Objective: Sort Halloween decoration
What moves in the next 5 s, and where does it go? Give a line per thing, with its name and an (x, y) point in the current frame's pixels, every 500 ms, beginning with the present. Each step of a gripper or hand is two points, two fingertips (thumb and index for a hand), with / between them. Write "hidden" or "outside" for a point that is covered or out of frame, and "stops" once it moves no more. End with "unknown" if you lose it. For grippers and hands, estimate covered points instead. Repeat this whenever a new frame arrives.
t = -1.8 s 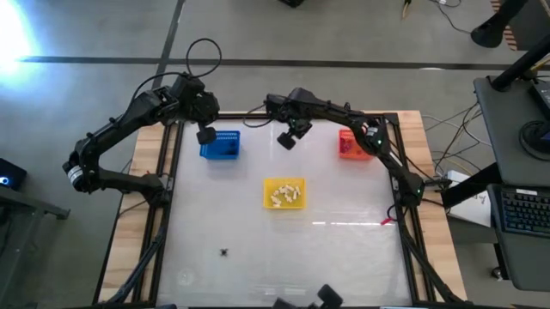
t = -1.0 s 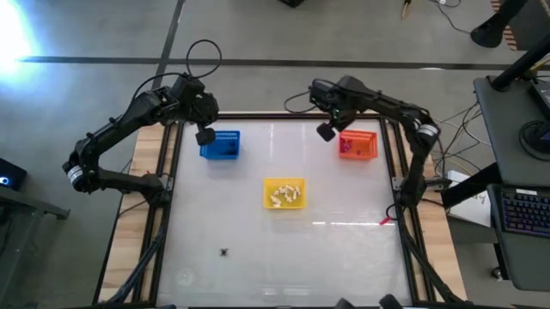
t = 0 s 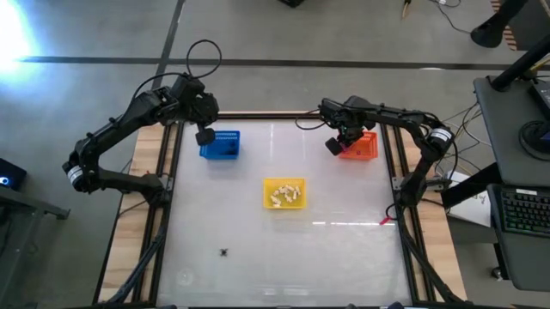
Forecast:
robot's left gripper: (217, 118)/(217, 118) (216, 126)/(217, 130) (221, 165)/(221, 169) (213, 201)/(213, 206) (221, 223)/(221, 228) (226, 241)/(226, 246) (224, 253)/(224, 258) (224, 252)/(225, 256) (227, 254)/(227, 254) (225, 243)/(225, 243) (227, 246)/(227, 251)
robot's right gripper: (349, 143)/(351, 141) (337, 138)/(342, 135) (326, 121)/(331, 118) (324, 117)/(330, 114) (331, 122)/(337, 117) stops

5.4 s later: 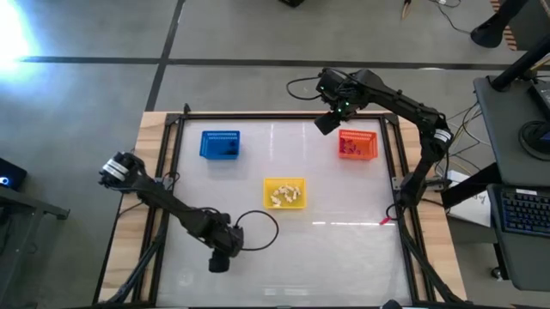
robot's left gripper: (227, 244)/(227, 254) (226, 245)/(226, 252) (224, 248)/(224, 248) (221, 225)/(221, 225) (228, 181)/(228, 181) (224, 146)/(224, 146) (225, 145)/(225, 145) (226, 141)/(228, 145) (231, 144)/(233, 148) (219, 130)/(220, 136) (198, 127)/(200, 132)
robot's right gripper: (332, 124)/(338, 120) (332, 124)/(338, 120) (332, 124)/(338, 120) (332, 124)/(338, 120) (332, 124)/(338, 120) (331, 123)/(337, 119) (331, 123)/(336, 119) (331, 123)/(337, 119) (325, 129)/(330, 124) (316, 158)/(316, 151) (328, 185)/(327, 179)

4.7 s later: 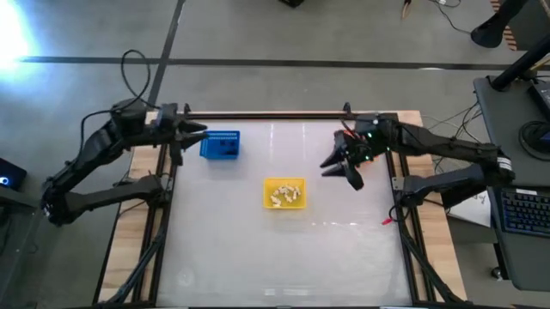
robot's left gripper: (209, 128)/(210, 134) (197, 132)/(199, 137) (196, 135)/(198, 139) (196, 136)/(198, 140) (196, 137)/(198, 141) (198, 140)/(200, 144) (195, 143)/(196, 148) (184, 148)/(186, 153) (187, 151)/(189, 156) (192, 143)/(192, 147) (201, 135)/(203, 139)
robot's right gripper: (321, 172)/(320, 165) (328, 192)/(326, 186) (342, 208)/(337, 202) (356, 209)/(350, 203) (363, 208)/(357, 201) (346, 187)/(344, 180) stops

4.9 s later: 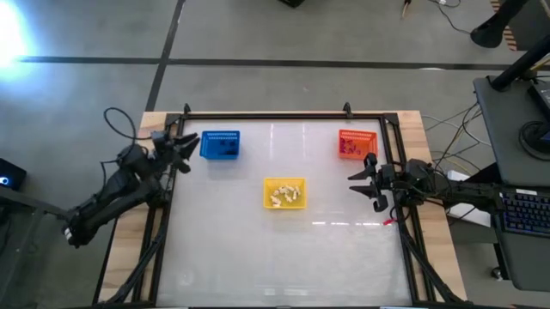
robot's left gripper: (197, 134)/(200, 137) (207, 141)/(209, 145) (213, 151)/(215, 157) stops

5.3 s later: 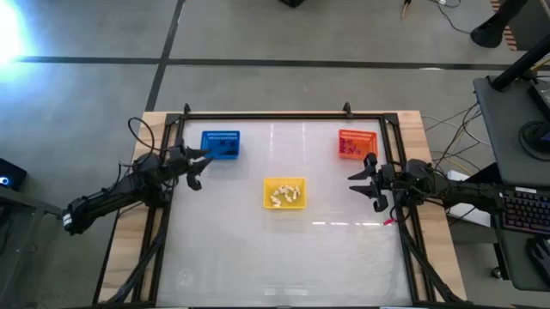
gloved human hand: (528, 249)/(532, 239) (528, 249)/(532, 239) (528, 249)/(532, 239) (528, 249)/(532, 239) (528, 249)/(532, 239) (528, 249)/(532, 239) (528, 249)/(532, 239) (528, 249)/(532, 239) (527, 249)/(532, 239) (525, 251)/(529, 240) (522, 260)/(523, 246)

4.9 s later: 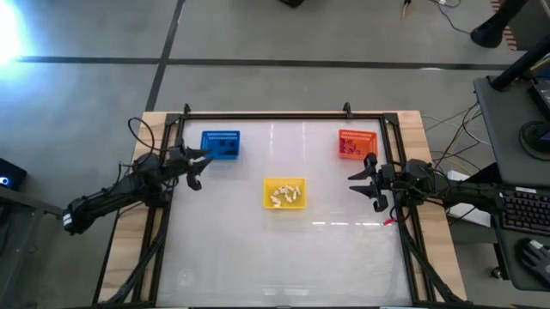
gloved human hand: (522, 260)/(523, 246) (522, 260)/(523, 246) (522, 260)/(523, 246) (522, 260)/(523, 246) (522, 260)/(523, 246) (522, 260)/(523, 246) (522, 260)/(523, 246) (522, 259)/(522, 245) (522, 259)/(522, 245) (520, 258)/(522, 244) (512, 252)/(515, 238)

